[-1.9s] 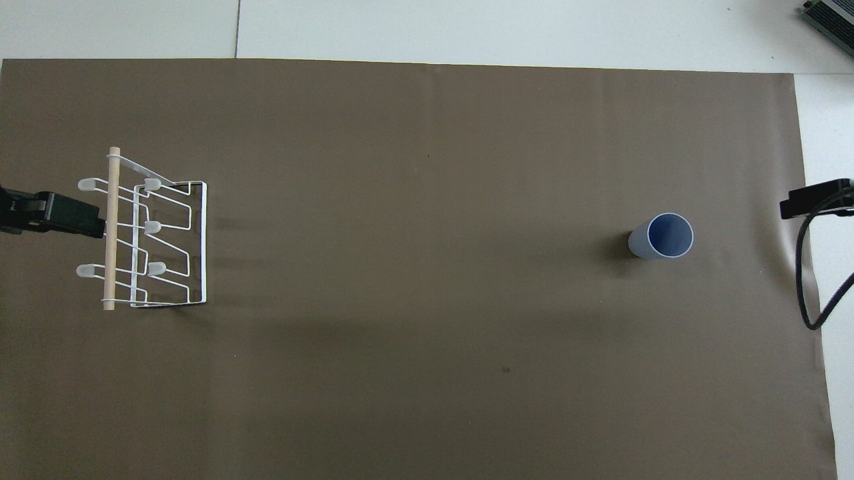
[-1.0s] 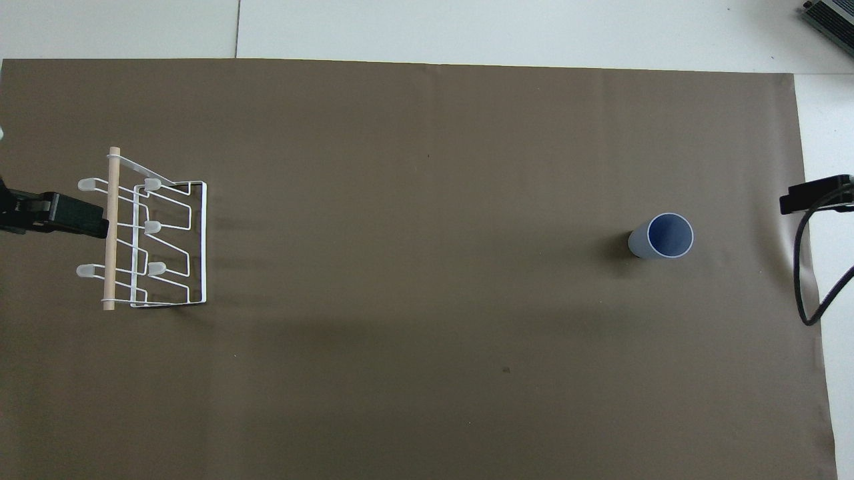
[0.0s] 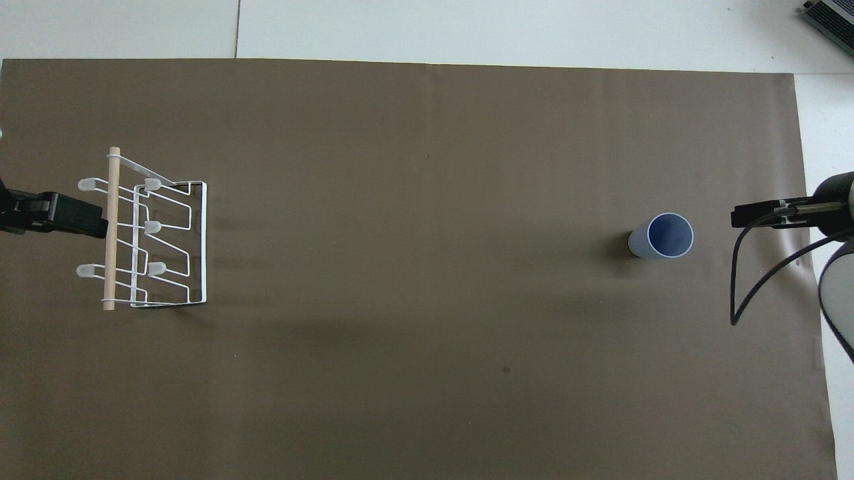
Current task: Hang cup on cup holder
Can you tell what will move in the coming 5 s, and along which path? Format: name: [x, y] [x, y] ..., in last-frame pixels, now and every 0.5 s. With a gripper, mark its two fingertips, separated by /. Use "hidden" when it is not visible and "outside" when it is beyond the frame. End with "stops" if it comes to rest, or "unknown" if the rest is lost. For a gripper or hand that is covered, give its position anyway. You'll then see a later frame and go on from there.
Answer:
blue plastic cup: [660, 236] [660, 236] [660, 236] [660, 236] [660, 236] [660, 236] [661, 236] [662, 239] [663, 244] [660, 238] [650, 223]
robot's left gripper: [86, 226]/[5, 223] [86, 226]/[4, 223] [86, 226]/[4, 223] [87, 227]/[6, 224] [87, 228]/[7, 224] [87, 228]/[6, 225] [87, 228]/[7, 225] [88, 229]/[7, 225] [88, 229]/[7, 226] [102, 224]/[25, 230] [113, 213]/[48, 232]
robot's right gripper: [800, 217]/[735, 219] [761, 221]/[703, 223] [733, 228]/[680, 230] [722, 237]/[671, 239] [717, 240]/[667, 241] [709, 245]/[661, 247] [701, 246]/[665, 246] [683, 245]/[678, 246] [681, 245]/[678, 245] [681, 239]/[679, 239] [666, 224]/[664, 224]

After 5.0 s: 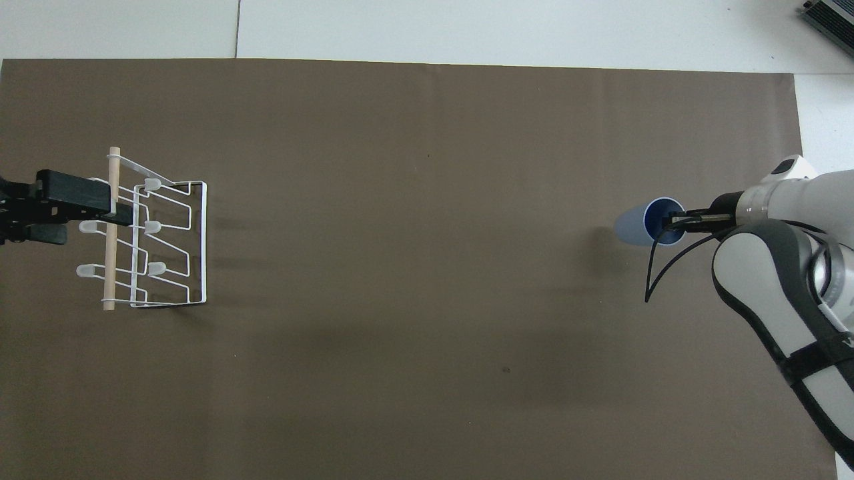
blue plastic cup: [650, 223] [611, 230] [572, 245] [519, 252] [455, 263] [394, 261] [379, 260] [370, 260] stops
robot's left gripper: [113, 213]/[48, 232] [138, 194]/[90, 241] [163, 191]/[143, 264] [222, 192]/[227, 276] [286, 205]/[301, 288] [337, 230]/[351, 312] [334, 231]/[350, 311] [323, 220]/[343, 299] [333, 221]/[352, 299] [350, 231]/[365, 290] [347, 230]/[362, 289]
robot's right gripper: [666, 224]/[664, 224] [626, 230]/[624, 230] [585, 245]/[583, 246] [538, 250]/[536, 250] [479, 266]/[477, 266] [405, 265]/[402, 265] [397, 265]/[394, 264] stops

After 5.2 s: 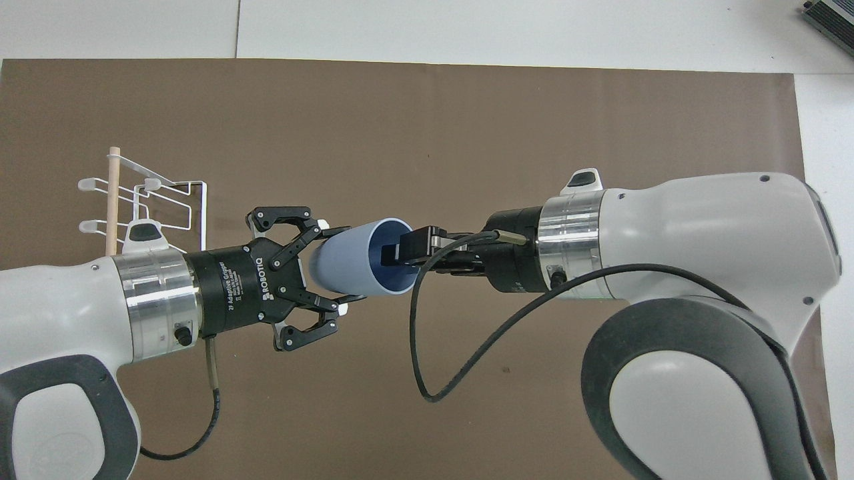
blue plastic cup: [364, 259] [323, 252] [253, 248] [222, 240] [177, 219] [133, 173] [141, 150] [134, 137] [129, 136] [132, 142] [137, 150]
robot's left gripper: [342, 230]/[357, 288] [300, 219]/[311, 275] [231, 208]/[232, 261] [200, 196]/[182, 247] [149, 171]/[113, 213] [113, 124]/[68, 156] [124, 107]/[81, 133] [117, 93]/[74, 118] [112, 92]/[69, 117] [119, 107]/[78, 131] [124, 116]/[84, 140]
robot's right gripper: [408, 261]/[389, 256] [433, 261]/[383, 248] [471, 237]/[423, 227] [567, 199]/[517, 204] [661, 193]/[605, 212] [741, 204]/[678, 223] [797, 224]/[730, 236] [807, 232]/[740, 235] [809, 237]/[742, 235] [817, 228]/[748, 226] [820, 228]/[751, 227]

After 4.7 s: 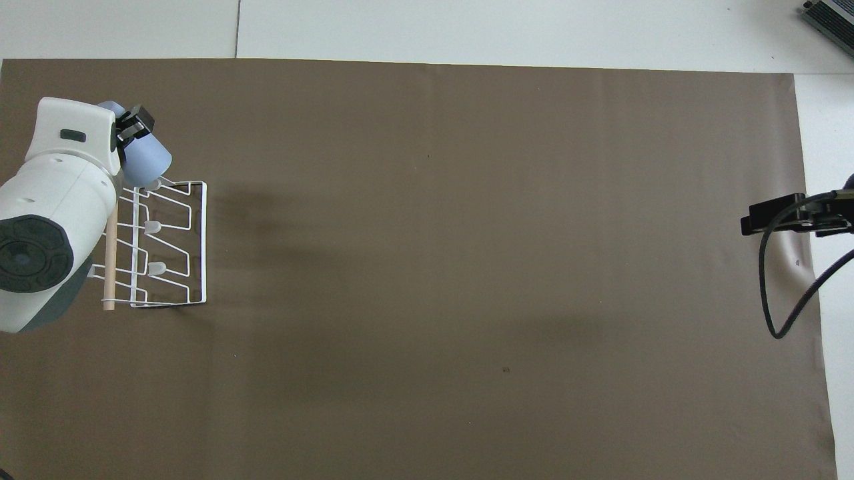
blue plastic cup: [135, 145] [139, 153] [143, 159] [148, 168] [166, 190] [164, 190] [166, 191] [167, 194] stops
robot's left gripper: [121, 112]/[81, 135] [125, 118]/[85, 142] [130, 121]/[90, 144] [131, 121]/[82, 150] [122, 106]/[70, 139] [120, 103]/[71, 137] [121, 90]/[79, 131] [111, 69]/[76, 117] [113, 91]/[62, 128] [96, 134]/[26, 156] [90, 192]/[9, 197]

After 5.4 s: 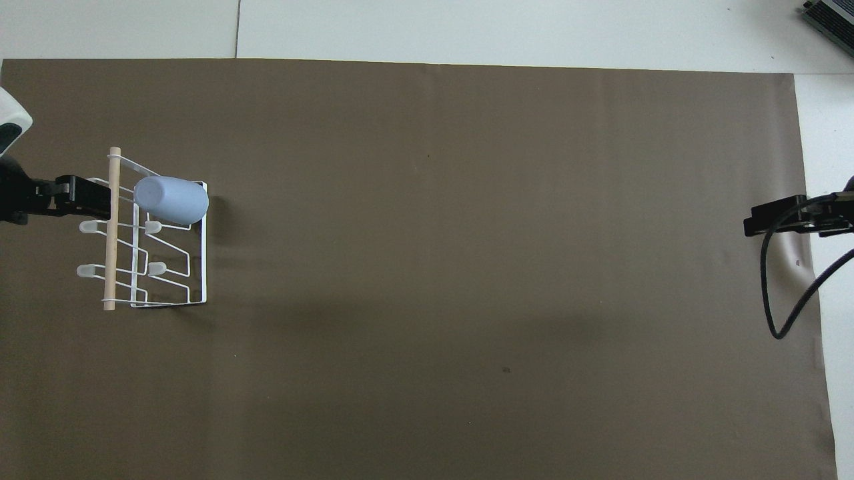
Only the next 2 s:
robot's left gripper: [89, 208]/[6, 214] [69, 219]/outside [73, 229]/outside [106, 240]/[27, 236] [92, 240]/[11, 237]

